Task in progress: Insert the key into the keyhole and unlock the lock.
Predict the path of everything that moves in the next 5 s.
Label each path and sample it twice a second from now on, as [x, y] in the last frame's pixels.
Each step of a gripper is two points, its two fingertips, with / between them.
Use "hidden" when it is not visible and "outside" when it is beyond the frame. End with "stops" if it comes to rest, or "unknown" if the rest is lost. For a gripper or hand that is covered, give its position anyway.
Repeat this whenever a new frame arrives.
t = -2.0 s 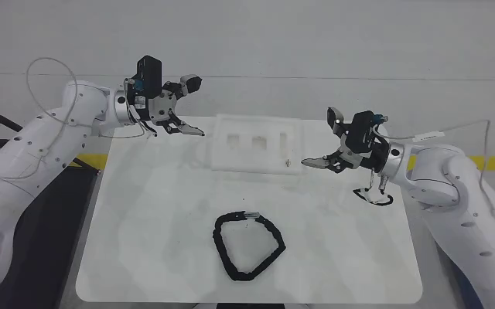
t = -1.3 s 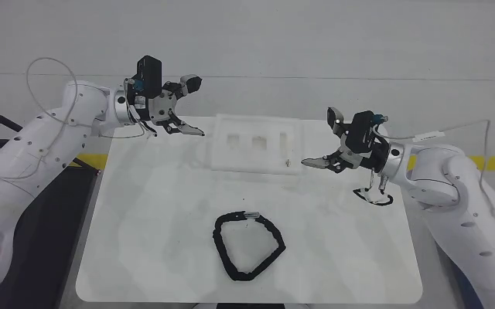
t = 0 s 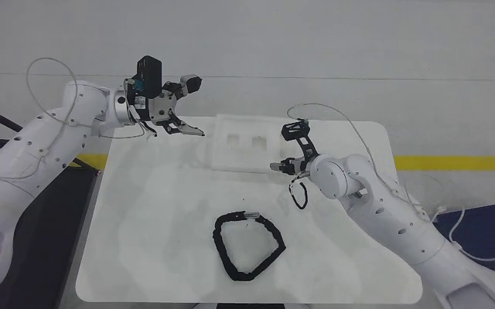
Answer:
small metal key: hidden hidden hidden hidden hidden hidden hidden [283, 158] [288, 153] [300, 149] [312, 147]
robot's right gripper: [268, 167]/[307, 156] [264, 167]/[304, 156] [264, 167]/[304, 156] [262, 166]/[303, 157] [273, 163]/[296, 159] [278, 163]/[291, 162] [281, 164]/[287, 164] [285, 160]/[286, 160] [287, 150]/[288, 150] [296, 142]/[296, 142] [322, 150]/[323, 149]

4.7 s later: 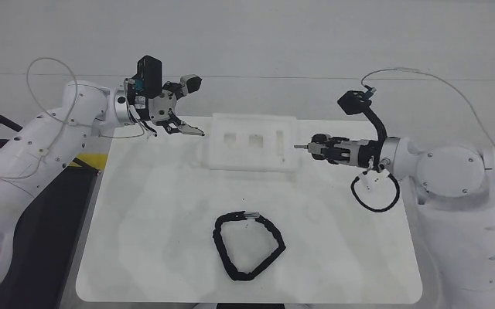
small metal key: [304, 147] [317, 148] [324, 148] stops
black chain lock: [248, 245] [248, 245] [248, 245] [248, 245] [248, 245] [248, 245] [248, 245] [248, 245] [248, 245] [248, 243] [248, 224]
robot's left gripper: [200, 78]/[203, 135] [200, 78]/[203, 135] [200, 78]/[203, 135] [213, 101]/[215, 155] [242, 167]/[237, 219] [248, 191]/[240, 240] [250, 197]/[242, 243] [252, 202]/[247, 229] [254, 208]/[250, 227] [252, 211]/[252, 212] [256, 195]/[255, 196]
robot's right gripper: [307, 147]/[307, 147] [327, 149]/[328, 149] stops

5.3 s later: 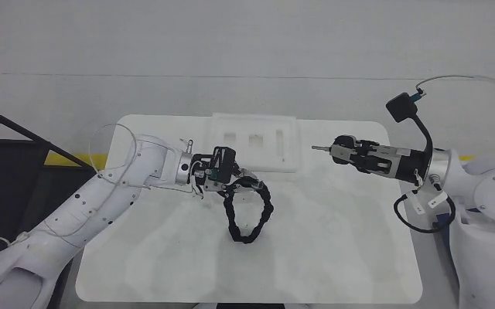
small metal key: [324, 148] [324, 148] [316, 158] [306, 177] [298, 194] [298, 198] [308, 192] [317, 186] [319, 181] stops
black chain lock: [248, 210] [247, 166] [249, 171] [260, 175] [270, 181] [274, 187] [280, 191] [284, 186] stops
robot's left gripper: [257, 182]/[257, 184] [261, 160]/[261, 162] [266, 156]/[265, 158] [279, 163]/[278, 165] [290, 168]/[290, 170] [291, 167]/[291, 169] [299, 175]/[298, 177] [302, 174]/[302, 176] stops
robot's right gripper: [328, 149]/[329, 149] [328, 149]/[329, 149] [321, 158]/[321, 158] [302, 192]/[302, 192] [298, 200]/[299, 200] [307, 189]/[307, 189] [312, 193]/[312, 192] [321, 187]/[322, 187] [323, 181]/[324, 181] stops

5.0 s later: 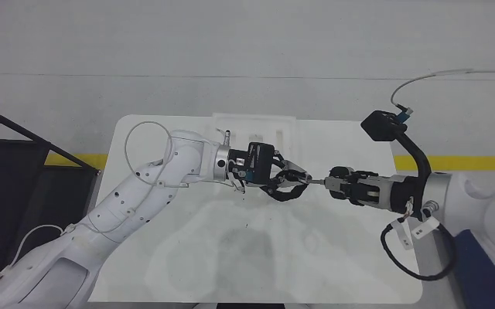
small metal key: [319, 182] [322, 181] [323, 176] [326, 168] [327, 165] [327, 169] [327, 176] stops
black chain lock: [286, 185] [287, 189] [290, 188] [298, 188] [300, 188] [301, 189] [302, 191] stops
robot's left gripper: [306, 175]/[305, 177] [306, 176]/[306, 178] [306, 175]/[306, 177] [314, 173]/[314, 175] [314, 172]/[314, 174] [310, 173]/[311, 175] [311, 176]/[311, 178] [317, 177]/[317, 179] stops
robot's right gripper: [323, 182]/[324, 182] [325, 178]/[326, 178] [327, 171]/[328, 170] [328, 162]/[329, 161] [330, 162]/[331, 162] [333, 164]/[334, 164] [332, 176]/[333, 176] [324, 181]/[325, 181] [326, 177]/[327, 177] stops

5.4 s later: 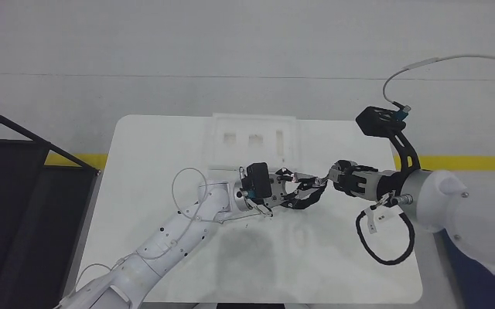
small metal key: [327, 177] [327, 176] [326, 175] [325, 172] [323, 172] [324, 176] [323, 176] [323, 173] [320, 171] [316, 178] [311, 182]
black chain lock: [305, 193] [306, 193] [306, 194] [305, 191] [305, 189] [305, 191] [303, 190] [297, 187] [290, 190] [284, 189] [278, 195]
robot's left gripper: [318, 180]/[318, 182] [319, 181]/[319, 183] [318, 181]/[319, 183] [319, 179]/[319, 181] [315, 174]/[316, 176] [319, 177]/[319, 179] [318, 176]/[319, 177] [313, 165]/[314, 167] [308, 172]/[309, 174] [302, 178]/[302, 180] [295, 183]/[295, 185]
robot's right gripper: [328, 173]/[329, 173] [328, 171]/[329, 171] [327, 170]/[328, 170] [326, 169]/[327, 169] [322, 171]/[323, 171] [320, 177]/[321, 177] [317, 177]/[324, 176] [299, 185]/[352, 165] [303, 222]/[339, 169] [308, 218]/[340, 161] [309, 213]/[340, 154]

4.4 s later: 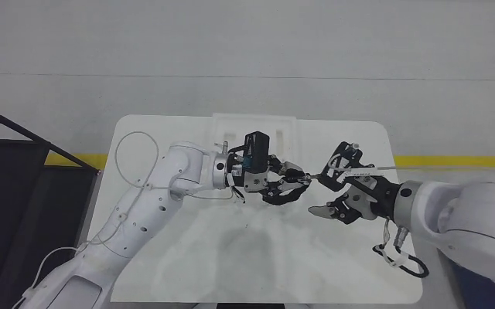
small metal key: [317, 177] [311, 182] [311, 182] [309, 172] [309, 171] [309, 171] [306, 174] [303, 178] [300, 183] stops
black chain lock: [286, 188] [278, 195] [279, 199] [278, 194] [279, 194] [280, 191] [276, 192] [272, 192] [270, 193] [269, 193] [267, 198]
robot's left gripper: [304, 177]/[304, 179] [296, 182]/[296, 184] [297, 184]/[296, 186] [294, 175]/[294, 177] [298, 174]/[298, 176] [302, 173]/[302, 175] [299, 176]/[298, 178] [291, 179]/[291, 181] [290, 184]/[289, 186] stops
robot's right gripper: [308, 216]/[342, 160] [310, 214]/[342, 157] [305, 219]/[329, 155] [299, 233]/[317, 165] [294, 237]/[310, 169] [294, 227]/[313, 160] [304, 209]/[317, 152] [306, 193]/[312, 166] [300, 194]/[303, 175] [298, 185]/[298, 184] [297, 188]/[297, 187]

